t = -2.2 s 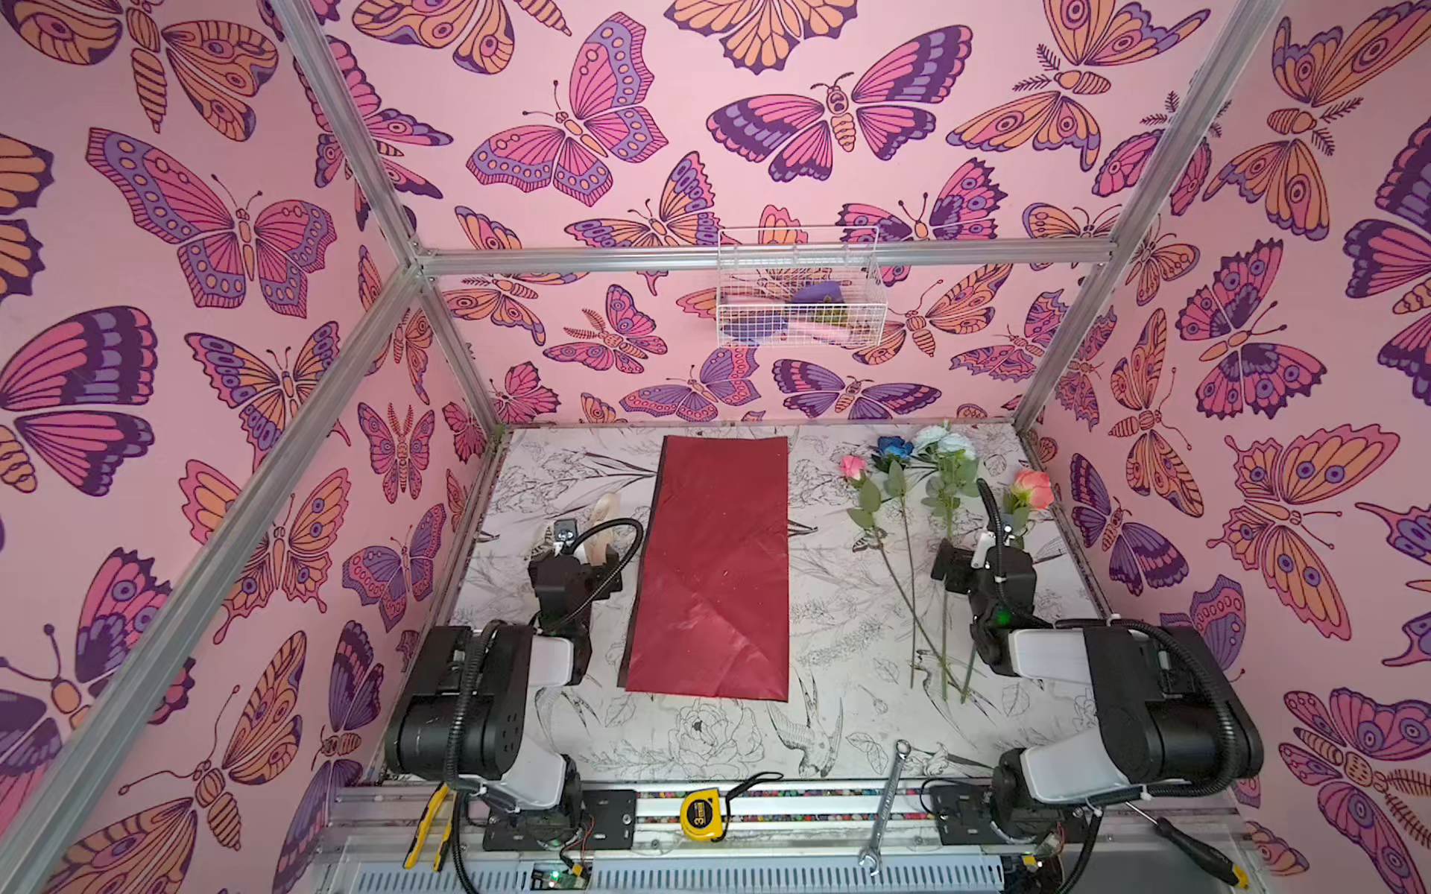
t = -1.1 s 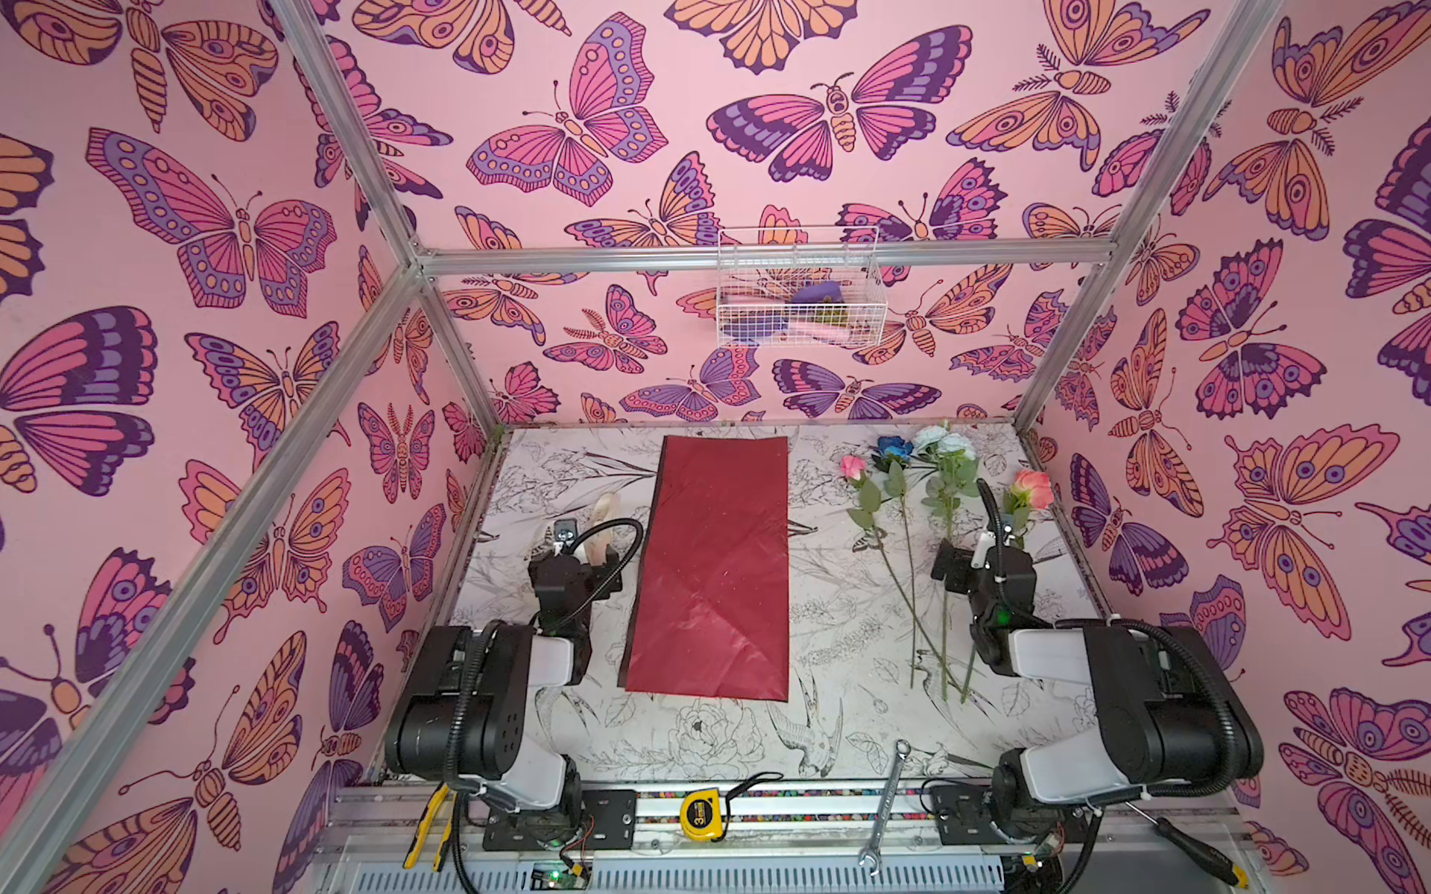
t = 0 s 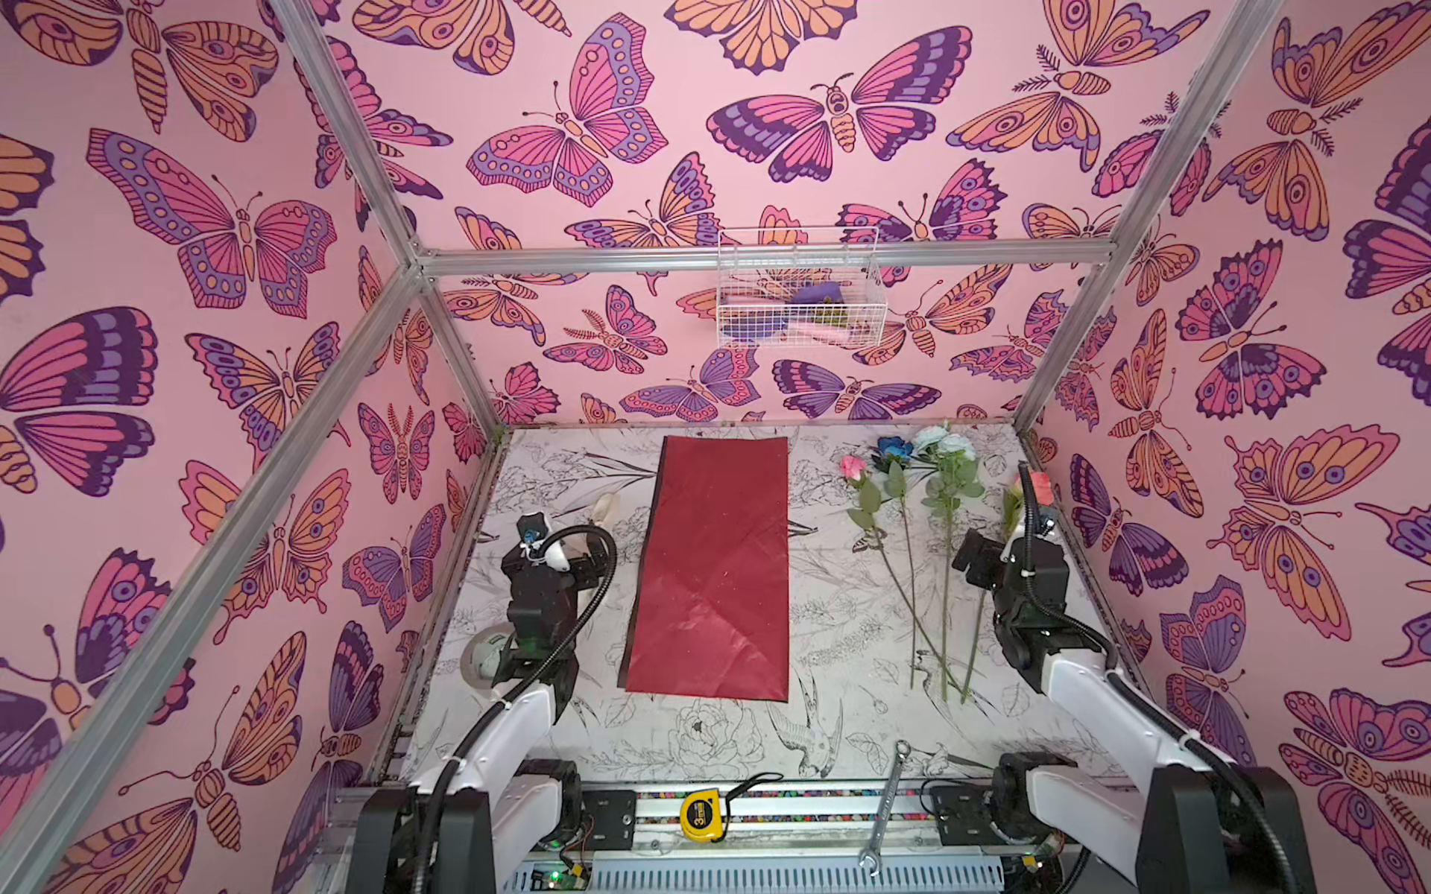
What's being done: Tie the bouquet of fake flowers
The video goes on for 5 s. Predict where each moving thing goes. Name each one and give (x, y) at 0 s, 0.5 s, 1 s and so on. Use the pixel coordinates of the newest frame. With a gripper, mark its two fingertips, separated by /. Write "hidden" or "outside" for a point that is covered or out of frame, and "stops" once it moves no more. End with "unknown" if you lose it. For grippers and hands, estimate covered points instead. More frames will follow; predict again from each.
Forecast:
robot's left gripper: (530, 537)/(589, 524) (585, 555)/(634, 537) (602, 570)/(649, 550) (615, 573)/(650, 560) (625, 561)/(633, 558) (634, 567)/(646, 562) (644, 567)/(662, 557) (665, 567)/(676, 560) (664, 543)/(665, 542) (664, 523)/(665, 523) (696, 508)/(697, 507)
robot's right gripper: (973, 530)/(1029, 550) (913, 560)/(972, 573) (810, 574)/(866, 573) (777, 597)/(830, 593) (772, 609)/(818, 605) (763, 610)/(806, 605) (759, 618)/(801, 614) (750, 607)/(788, 606) (750, 609)/(788, 609) (754, 604)/(794, 604) (724, 606)/(758, 607)

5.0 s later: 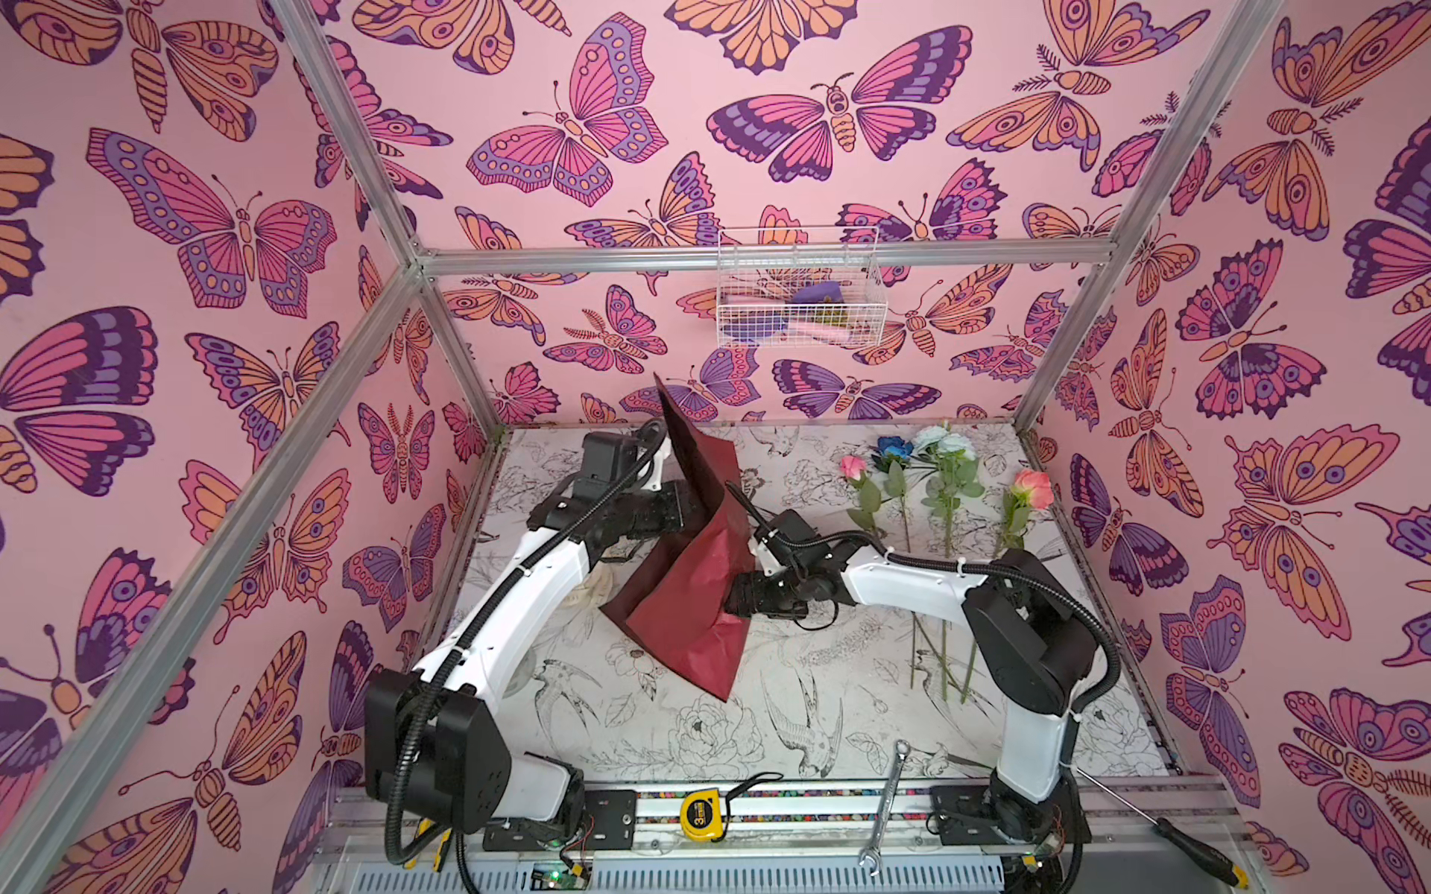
dark red wrapping paper: (691, 561) (722, 544) (756, 527) (727, 543) (783, 581) (782, 535) (765, 546) (760, 561) (754, 561) (765, 561) (774, 575)
robot's left gripper: (696, 508)/(697, 507) (754, 508)/(755, 508) (759, 494)/(760, 494) (763, 500)/(764, 500) (803, 509)/(804, 510) (827, 498)/(828, 499) (799, 526)/(800, 527) (799, 524)/(801, 524) (788, 533)/(790, 534) (769, 523)/(771, 523) (766, 526)/(767, 526)
robot's right gripper: (724, 606)/(758, 607) (779, 604)/(817, 607) (774, 595)/(809, 601) (752, 594)/(784, 600) (837, 587)/(876, 598) (740, 566)/(766, 576) (783, 559)/(808, 573) (844, 556)/(876, 573) (834, 561)/(864, 574) (805, 522)/(829, 529) (783, 543)/(803, 546)

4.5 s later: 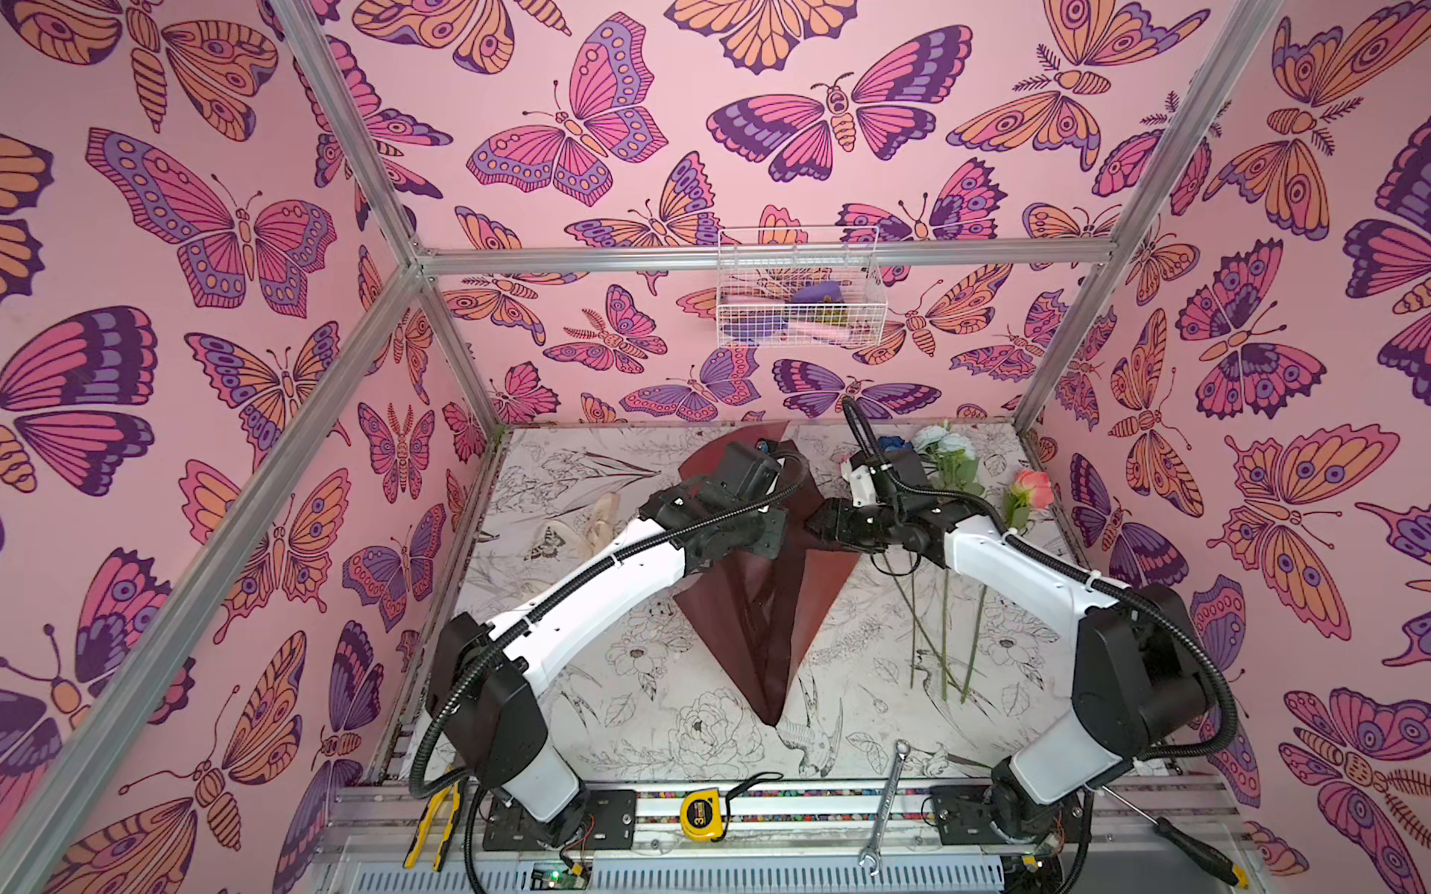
dark red wrapping paper: (765, 561) (774, 575) (771, 584) (754, 586) (747, 584) (743, 576) (739, 567) (735, 570) (732, 574) stops
robot's left gripper: (769, 523)/(771, 523) (766, 526)/(767, 526) (718, 530)/(719, 530) (640, 565)/(641, 565) (626, 554)/(627, 554) (623, 518)/(624, 517) (622, 510)/(623, 510) (618, 511)/(619, 511) (616, 504)/(617, 504) (617, 516)/(619, 516) (595, 504)/(627, 505)
robot's right gripper: (805, 522)/(829, 529) (783, 543)/(803, 546) (811, 612)/(832, 615) (832, 633)/(852, 637) (824, 664)/(844, 668) (781, 662)/(808, 664) (815, 566)/(845, 569) (810, 597)/(836, 596) (796, 643)/(821, 645) (814, 651)/(842, 655) (820, 650)/(848, 653)

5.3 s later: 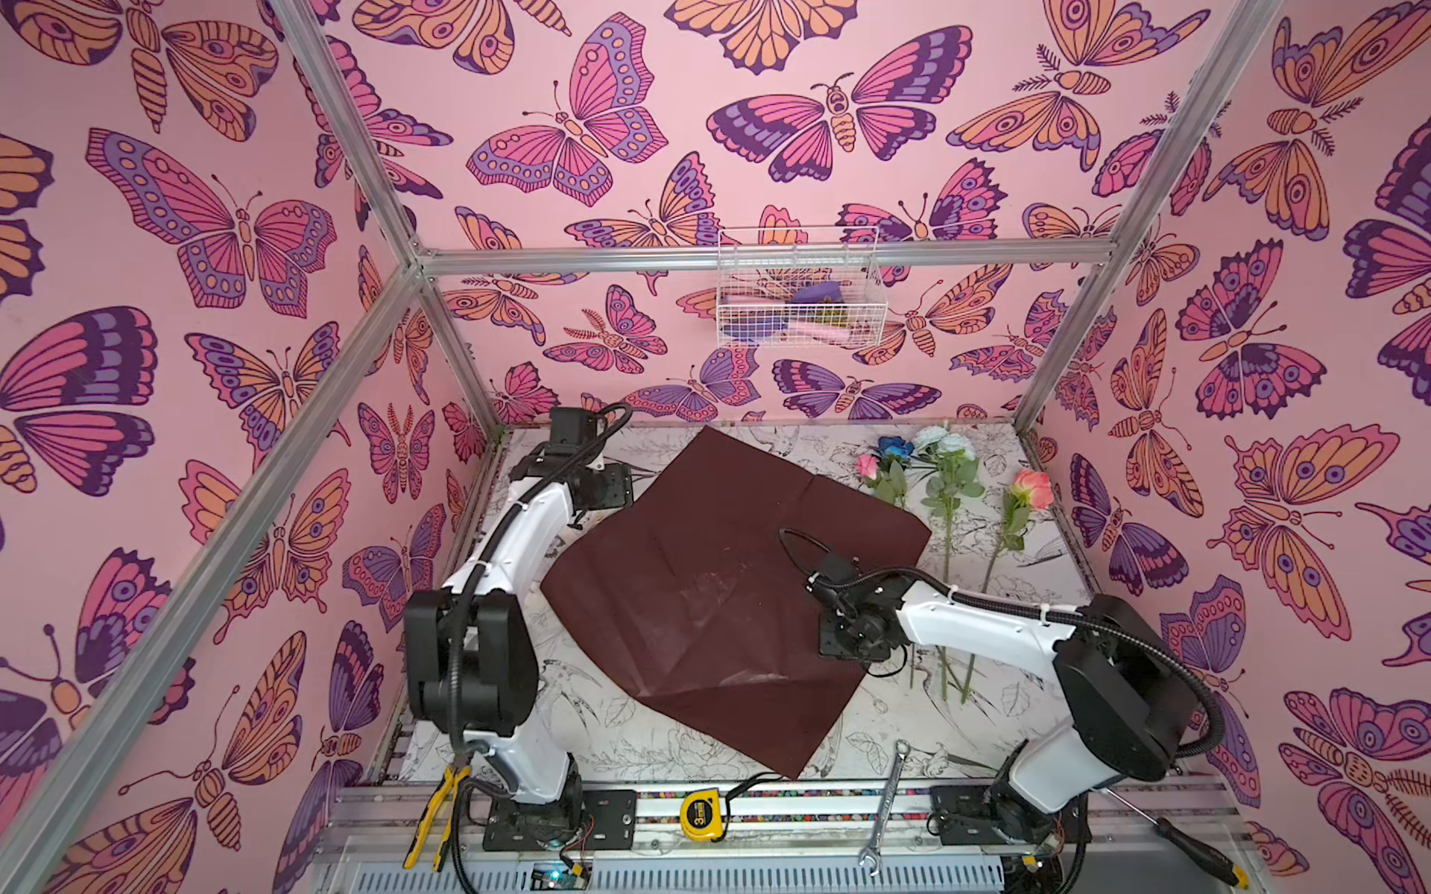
small pink rose: (899, 548) (899, 548) (899, 548) (899, 548) (901, 548) (908, 543) (920, 532) (932, 521) (941, 513) (944, 510) (932, 510)
blue rose: (901, 532) (901, 532) (901, 532) (901, 532) (904, 532) (912, 532) (921, 532) stops
robot's left gripper: (585, 494)/(627, 489) (639, 547)/(668, 536) (694, 578)/(719, 569) (690, 593)/(715, 584) (687, 595)/(712, 586) (684, 593)/(710, 583) (668, 587)/(716, 570) (662, 584)/(711, 568) (659, 583)/(707, 567) (718, 580)/(750, 575) (752, 637)/(768, 635)
robot's right gripper: (821, 642)/(851, 645) (855, 601)/(886, 608) (904, 577)/(934, 589) (905, 610)/(933, 620) (906, 611)/(927, 618) (922, 605)/(925, 606) (923, 597)/(924, 597) (935, 586)/(936, 587) (943, 584)/(944, 585) (940, 581)/(941, 582) (931, 578)/(932, 579)

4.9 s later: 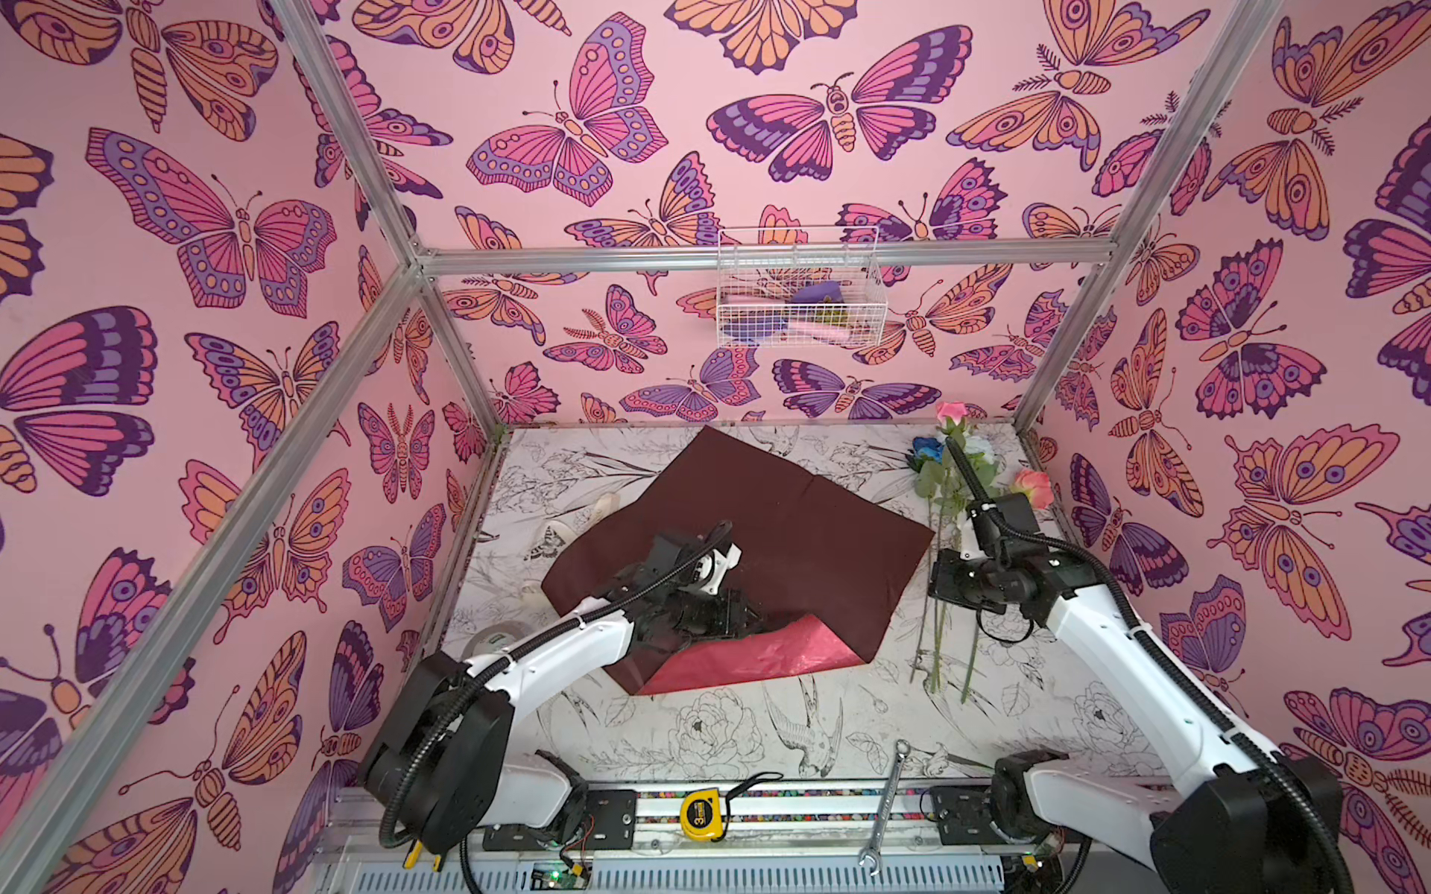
dark red wrapping paper: (736, 574) (733, 579) (736, 599) (738, 599) (738, 597) (754, 590) (791, 597) (791, 599) (786, 599) (776, 597) (769, 574)
small pink rose: (944, 510) (886, 514) (818, 532) (776, 532) (758, 545) (785, 543) (843, 543) (806, 547) (782, 549) (766, 521) (751, 489)
robot's left gripper: (748, 624)/(767, 622) (756, 686)/(772, 685) (724, 716)/(748, 715) (648, 550)/(702, 540) (587, 544)/(638, 532) (622, 549)/(659, 538) (652, 543)/(686, 534) (660, 534)/(679, 528) (668, 523)/(676, 520) (651, 510)/(664, 504) (637, 510)/(664, 496)
robot's right gripper: (935, 580)/(936, 580) (883, 587)/(884, 587) (822, 595)/(823, 595) (779, 595)/(780, 595) (762, 600)/(763, 600) (782, 595)/(783, 595) (830, 596)/(831, 596) (799, 596)/(800, 596) (773, 607)/(774, 607) (752, 585)/(753, 585) (750, 544)/(751, 544)

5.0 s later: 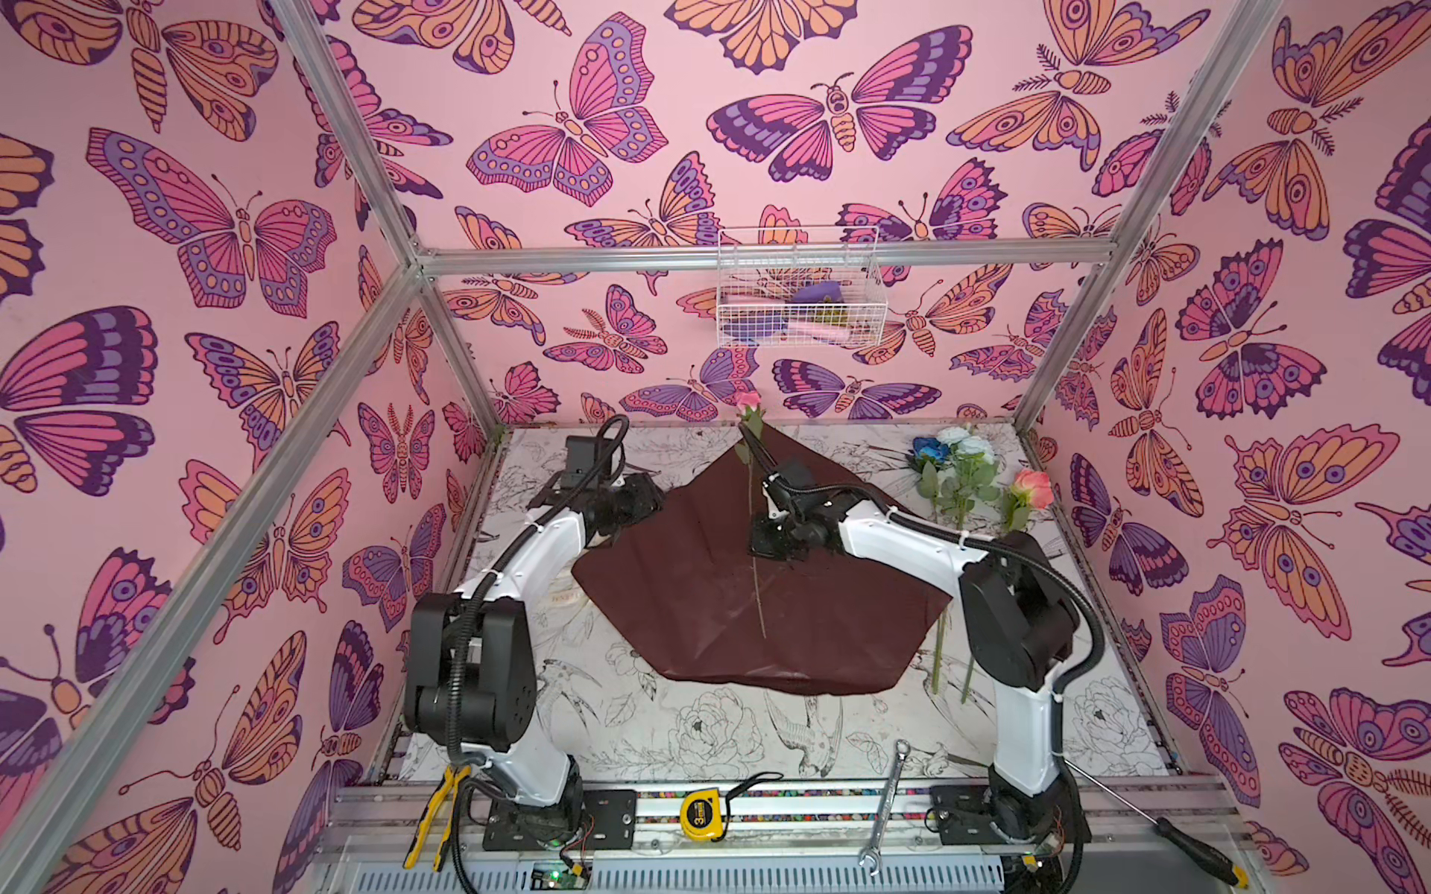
dark red wrapping paper: (769, 574) (774, 570) (774, 572) (774, 592) (774, 603) stops
large coral rose: (1002, 561) (1002, 561) (1002, 561) (1002, 561) (1002, 561) (1002, 561) (1002, 561) (1002, 561) (1002, 563) (1008, 557) (968, 543)
robot's left gripper: (637, 510)/(664, 496) (711, 612)/(728, 605) (733, 665)/(741, 662) (739, 692)/(740, 692) (732, 706)/(733, 706) stops
robot's right gripper: (750, 544)/(751, 544) (746, 559)/(747, 559) (745, 559)/(746, 559) (743, 562)/(744, 562) (740, 560)/(747, 562) (770, 540)/(792, 545) (973, 561)/(989, 572) (990, 575)/(1004, 585) (976, 584)/(987, 591) (986, 580)/(987, 581) (980, 553)/(981, 553)

